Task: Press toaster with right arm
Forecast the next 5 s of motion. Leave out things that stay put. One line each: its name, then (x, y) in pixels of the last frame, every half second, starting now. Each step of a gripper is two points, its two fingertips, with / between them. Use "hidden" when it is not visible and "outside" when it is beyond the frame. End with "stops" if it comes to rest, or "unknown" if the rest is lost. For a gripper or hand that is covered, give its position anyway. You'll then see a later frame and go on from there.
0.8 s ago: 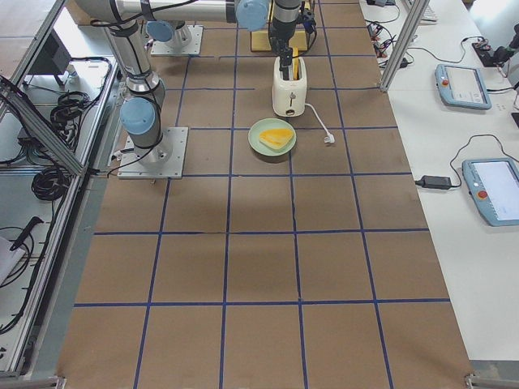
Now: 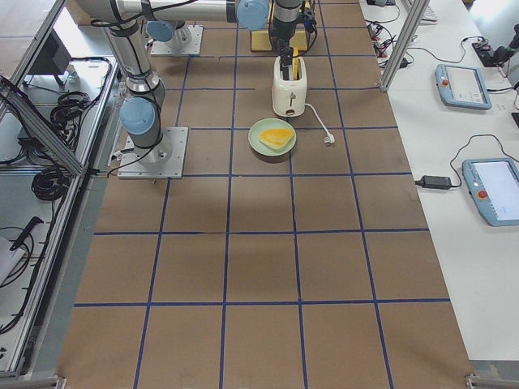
toaster lever: (292, 96) (292, 96) (292, 97) (292, 97) (292, 98) (292, 99) (292, 101) (291, 105) (291, 108) (291, 108) (291, 104)
black robot gripper: (285, 79)/(287, 79) (285, 79)/(287, 79) (286, 85)/(289, 85) (288, 90)/(291, 90) (290, 96)/(292, 96) (290, 98)/(293, 98) (290, 100)/(293, 100) (290, 104)/(293, 104) (290, 107)/(293, 107) (290, 108)/(293, 108) (288, 96)/(291, 96)

